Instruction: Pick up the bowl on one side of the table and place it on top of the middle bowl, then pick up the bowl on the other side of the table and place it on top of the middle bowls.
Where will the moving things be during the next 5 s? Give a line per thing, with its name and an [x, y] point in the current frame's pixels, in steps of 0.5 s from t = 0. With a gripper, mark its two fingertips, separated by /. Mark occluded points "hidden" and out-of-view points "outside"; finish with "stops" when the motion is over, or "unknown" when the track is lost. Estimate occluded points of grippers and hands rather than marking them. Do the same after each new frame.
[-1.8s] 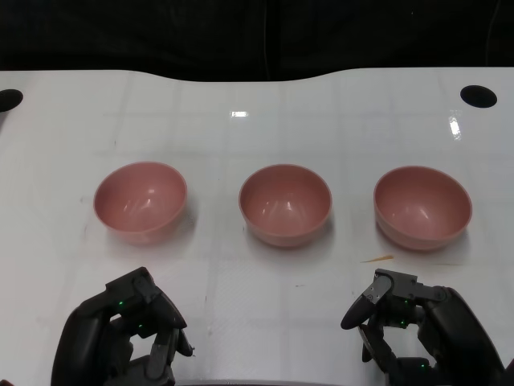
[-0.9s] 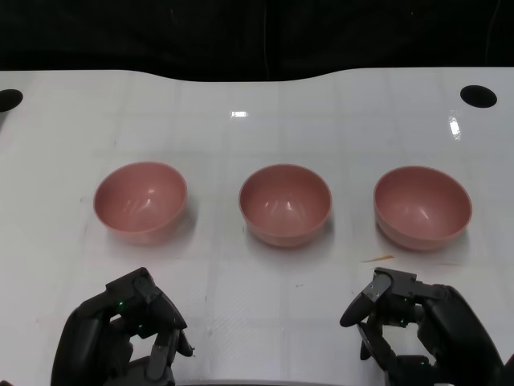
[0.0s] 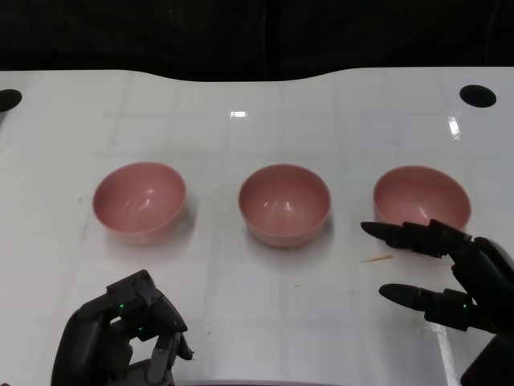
pink bowl: [422, 207] [422, 207] [422, 207] [420, 204] [390, 195] [342, 185] [295, 176] [286, 179] [287, 185] [288, 192] [288, 193]
left gripper: [176, 332]/[186, 330] [175, 333]/[183, 330] [176, 334]/[184, 330] [178, 335]/[185, 331] [180, 335]/[188, 331] [184, 335]/[191, 330] [187, 335]/[194, 330] [190, 333]/[196, 328] [192, 331]/[197, 326] [194, 329]/[197, 324] [187, 324]/[191, 319]
right gripper: [380, 289]/[361, 225] [392, 268]/[375, 192] [405, 261]/[389, 192] [406, 253]/[392, 207] [380, 244]/[367, 209] [342, 237]/[327, 205] [303, 230]/[288, 201] [297, 238]/[277, 197] [298, 250]/[273, 193] [300, 261]/[268, 190] [318, 307]/[291, 221]

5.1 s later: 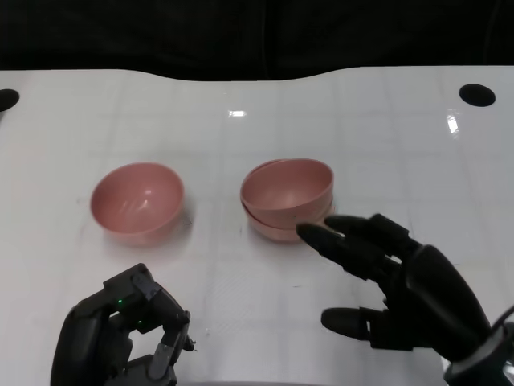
pink bowl: [141, 203] [141, 203] [141, 203] [141, 203] [141, 203] [141, 203] [143, 189] [148, 166] [152, 143] [199, 109] [278, 128]
left gripper: [186, 323]/[189, 318] [182, 320]/[186, 314] [177, 311]/[184, 306] [177, 289]/[190, 274] [162, 258]/[165, 170] [154, 246]/[162, 157] [159, 234]/[171, 170] [168, 215]/[178, 162] [178, 195]/[186, 154] [223, 167]/[223, 130] [286, 185]/[287, 144]
right gripper: [322, 318]/[296, 228] [355, 326]/[333, 282] [363, 316]/[343, 307] [378, 324]/[362, 322] [374, 324]/[361, 321] stops

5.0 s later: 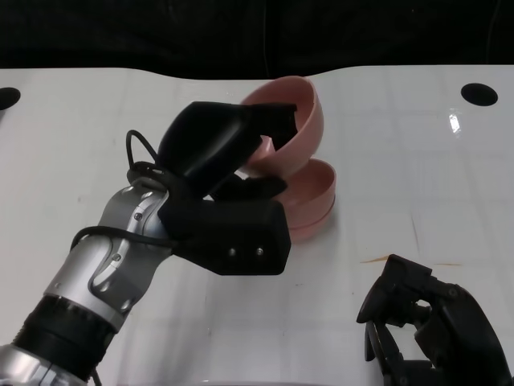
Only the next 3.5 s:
pink bowl: [278, 128] [288, 178] [287, 189] stops
left gripper: [286, 185]/[287, 144] [277, 216]/[296, 179] [277, 231]/[308, 166] [288, 233]/[317, 140] [267, 256]/[289, 142] [215, 273]/[235, 225] [175, 293]/[194, 288] [162, 306]/[181, 307]

